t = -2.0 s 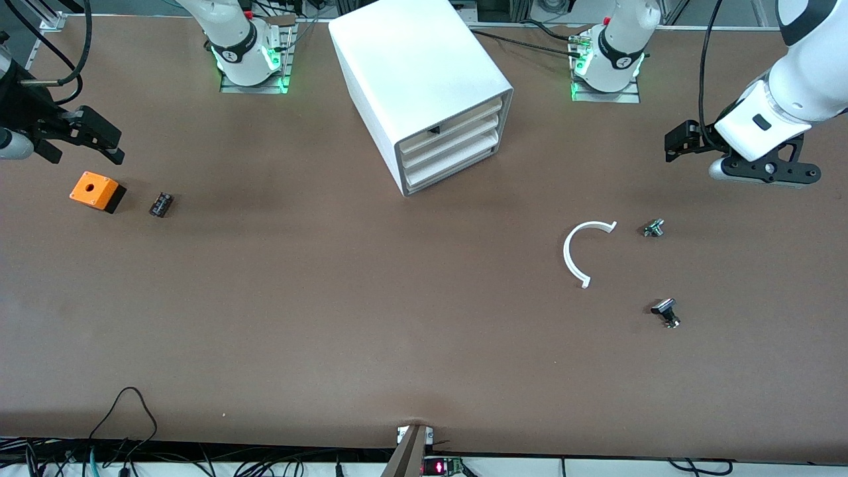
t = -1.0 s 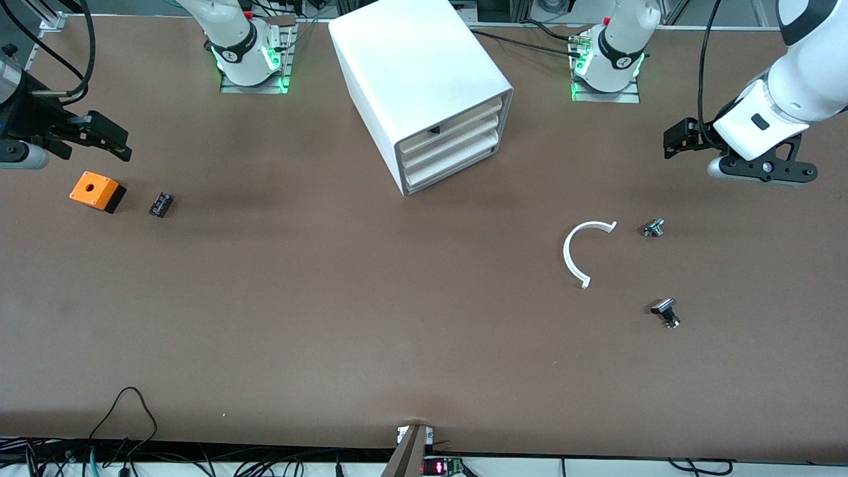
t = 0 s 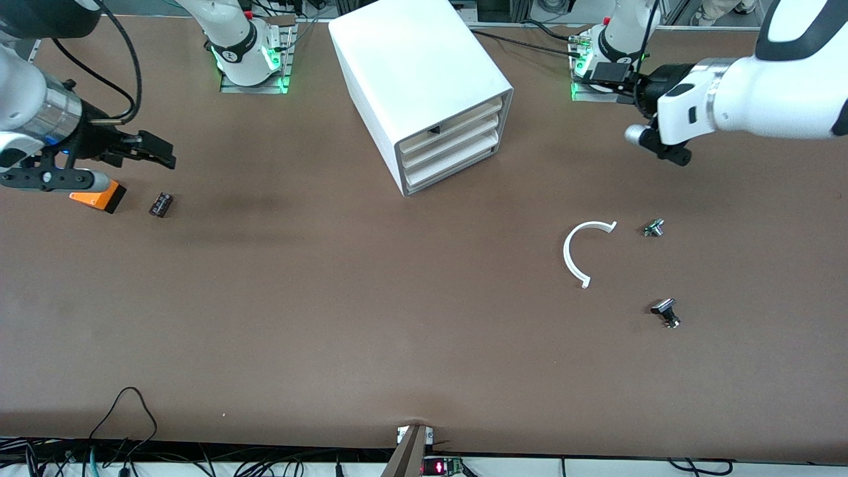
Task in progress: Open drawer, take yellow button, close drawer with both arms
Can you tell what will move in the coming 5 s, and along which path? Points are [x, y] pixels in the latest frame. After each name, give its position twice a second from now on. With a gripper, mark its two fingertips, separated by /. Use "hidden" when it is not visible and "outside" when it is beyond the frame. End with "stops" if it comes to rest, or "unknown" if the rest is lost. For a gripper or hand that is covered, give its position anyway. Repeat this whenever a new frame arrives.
white top drawer: [439, 95] [439, 95] [439, 95] [439, 95] [439, 95] [439, 95] [439, 95] [440, 98] [444, 107] [455, 127] [467, 147]
yellow-capped push button: [437, 117] [437, 117] [437, 117] [437, 117] [437, 117] [437, 117] [437, 117] [439, 119] [444, 125] [457, 143] [472, 163]
robot's left gripper: [583, 78]/[615, 97] [545, 93]/[566, 116] [542, 124]/[543, 147] [519, 133]/[518, 156] [499, 118]/[498, 139] [487, 120]/[485, 137] [476, 117]/[474, 131] [468, 116]/[467, 120] [468, 117]/[468, 122] [490, 150]/[489, 154] [506, 172]/[505, 178]
robot's right gripper: [125, 163]/[173, 165] [166, 165]/[213, 169] [207, 169]/[253, 175] [238, 171]/[283, 178] [273, 167]/[316, 177] [304, 165]/[346, 177] [313, 161]/[355, 172] [319, 155]/[362, 167] [337, 153]/[379, 165] [350, 160]/[393, 171] [392, 159]/[436, 167]

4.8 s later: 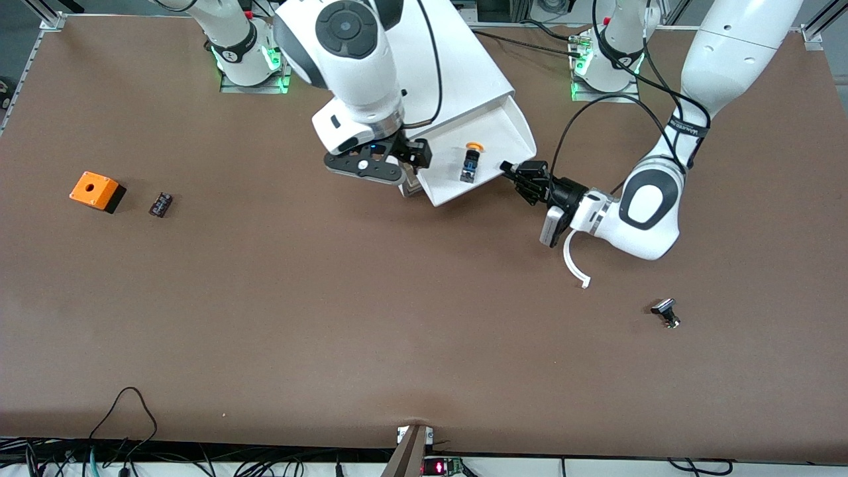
yellow-capped push button: [470, 162] [473, 165] [474, 167] [474, 167] [469, 169] [424, 194] [317, 240] [225, 270] [182, 272] [174, 263] [176, 262]
robot's left gripper: [500, 165]/[500, 169] [511, 168]/[508, 184] [533, 167]/[537, 186] [544, 170]/[565, 184] [548, 177]/[582, 188] [550, 183]/[586, 188] [547, 196]/[585, 195] [561, 207]/[597, 203] [542, 217]/[580, 212] [513, 221]/[547, 207] [491, 199]/[522, 182]
robot's right gripper: [371, 161]/[415, 170] [421, 158]/[465, 161] [449, 168]/[490, 171] [454, 178]/[483, 180] [467, 177]/[482, 179] [418, 206]/[435, 208] [299, 266]/[316, 265] [214, 288]/[229, 285] [169, 288]/[183, 285] [169, 274]/[182, 272] [167, 274]/[185, 271]

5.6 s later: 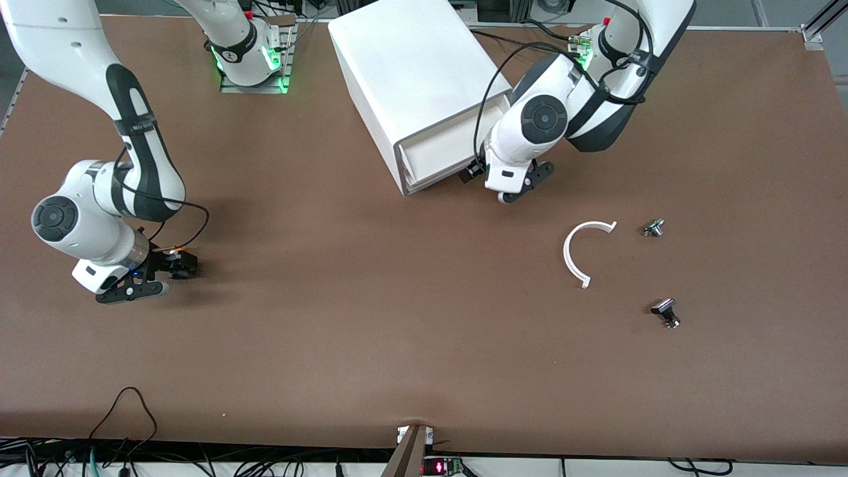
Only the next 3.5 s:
white top drawer: [449, 117] [446, 110] [442, 103] [439, 96] stops
robot's left gripper: [466, 173]/[495, 153] [450, 150]/[479, 129] [456, 159]/[485, 138] [494, 182]/[532, 170] [570, 186]/[617, 186] [643, 180]/[693, 186] [672, 158]/[722, 166] [666, 167]/[716, 176]
robot's right gripper: [153, 276]/[191, 270] [151, 252]/[192, 248] [122, 229]/[167, 224] [83, 202]/[134, 199] [66, 175]/[122, 171] [63, 164]/[118, 166] [64, 151]/[120, 152] [49, 144]/[107, 145]

